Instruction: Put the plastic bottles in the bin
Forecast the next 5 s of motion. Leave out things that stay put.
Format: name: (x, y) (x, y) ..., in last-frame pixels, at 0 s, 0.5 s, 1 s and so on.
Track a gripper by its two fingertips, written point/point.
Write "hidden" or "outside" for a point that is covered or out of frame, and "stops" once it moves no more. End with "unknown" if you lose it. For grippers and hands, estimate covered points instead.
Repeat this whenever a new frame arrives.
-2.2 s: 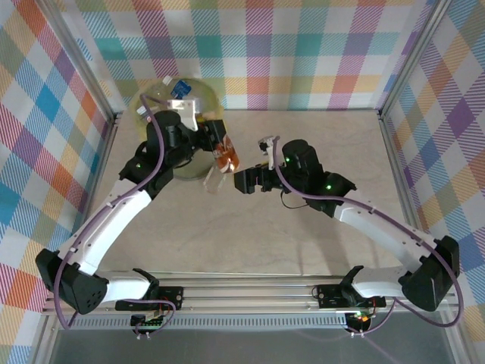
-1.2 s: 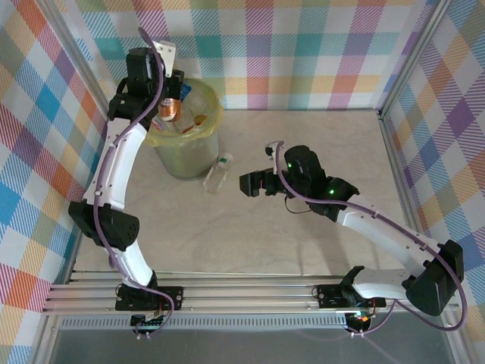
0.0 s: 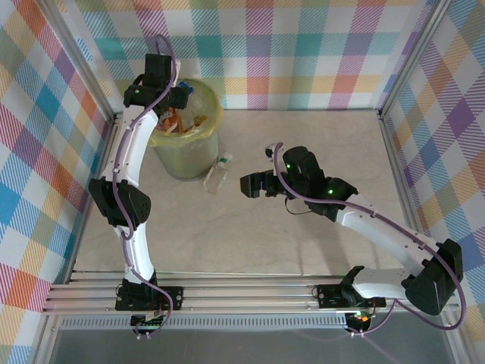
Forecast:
clear bottle with green band: (217, 174) (217, 174) (217, 174) (217, 174) (217, 174) (217, 174) (217, 174) (217, 174) (217, 174) (222, 173) (235, 169)
robot's left gripper: (156, 88)/(179, 94) (155, 88)/(177, 92) (159, 96)/(180, 97) (167, 94)/(188, 94) (159, 91)/(184, 92) (126, 100)/(160, 96) (115, 163)/(143, 150) (106, 172)/(132, 156) (105, 172)/(132, 156) (105, 172)/(132, 156) (115, 166)/(141, 151)
robot's right gripper: (242, 181)/(265, 175) (242, 181)/(265, 176) (243, 181)/(267, 176) (243, 181)/(267, 176) (246, 181)/(271, 180) (233, 185)/(259, 188) (215, 177)/(240, 182) (205, 172)/(229, 177) (205, 176)/(229, 180) (213, 177)/(234, 181) (227, 182)/(242, 182)

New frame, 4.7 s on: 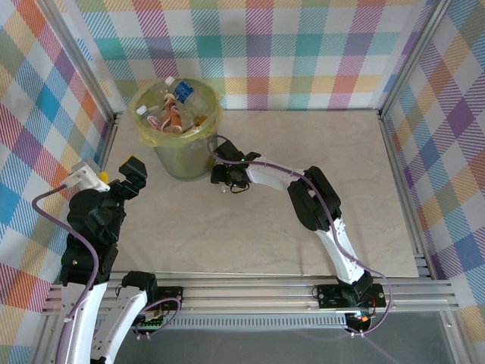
clear bottle with green band: (226, 172) (241, 168) (255, 164) (263, 164) (260, 161) (257, 157) (246, 139) (211, 94) (189, 90) (188, 99) (194, 107)
robot's left gripper: (106, 172)/(132, 156) (121, 164)/(147, 150) (149, 158)/(171, 148) (210, 152)/(231, 150) (242, 150)/(257, 149) (251, 145)/(259, 144) (247, 131)/(254, 131) (206, 66)/(215, 66) (179, 71)/(189, 72) (182, 82)/(191, 84) (181, 84)/(201, 88)
robot's right gripper: (218, 178)/(235, 181) (233, 183)/(247, 183) (247, 176)/(261, 176) (258, 179)/(271, 177) (253, 180)/(264, 176) (249, 178)/(260, 174) (242, 173)/(263, 165) (255, 168)/(279, 161) (258, 171)/(283, 166) (258, 174)/(283, 170) (259, 174)/(283, 170)

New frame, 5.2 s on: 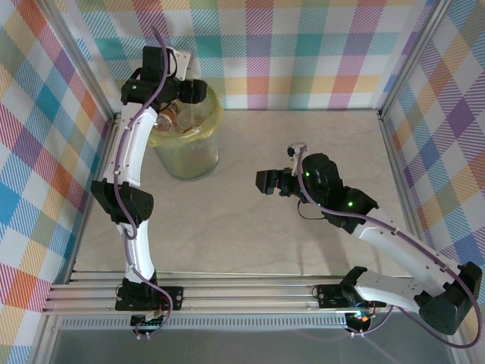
robot's left gripper: (180, 84)/(201, 88) (157, 92)/(178, 93) (141, 128)/(145, 128) (154, 128)/(157, 128) (165, 123)/(171, 123) (162, 122)/(180, 120) (147, 112)/(173, 105) (168, 115)/(187, 110) (158, 120)/(181, 114) (131, 154)/(159, 144) (135, 191)/(162, 182)
robot's right gripper: (258, 174)/(283, 171) (258, 175)/(283, 172) (261, 175)/(286, 173) (262, 176)/(287, 174) (262, 177)/(288, 175) (262, 176)/(288, 175) (262, 176)/(288, 175) (263, 176)/(289, 174) (263, 176)/(289, 175) (286, 178)/(315, 177) (316, 184)/(347, 188)

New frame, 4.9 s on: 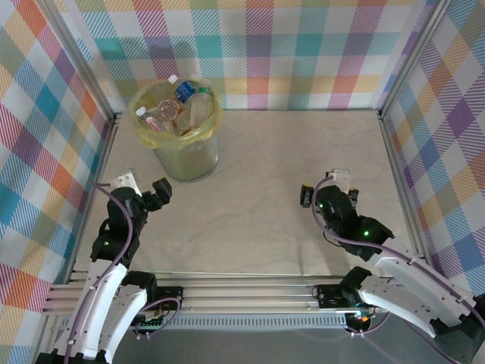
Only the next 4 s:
robot's left gripper: (134, 189)/(161, 180) (142, 191)/(169, 185) (149, 186)/(175, 183) (151, 185)/(177, 183) (157, 178)/(181, 177) stops
robot's right gripper: (310, 185)/(341, 188) (326, 183)/(356, 187) (327, 178)/(356, 182) (327, 177)/(355, 180) (321, 178)/(348, 178) (316, 176)/(342, 174) (322, 176)/(347, 177) (318, 174)/(342, 173) (317, 174)/(342, 173)

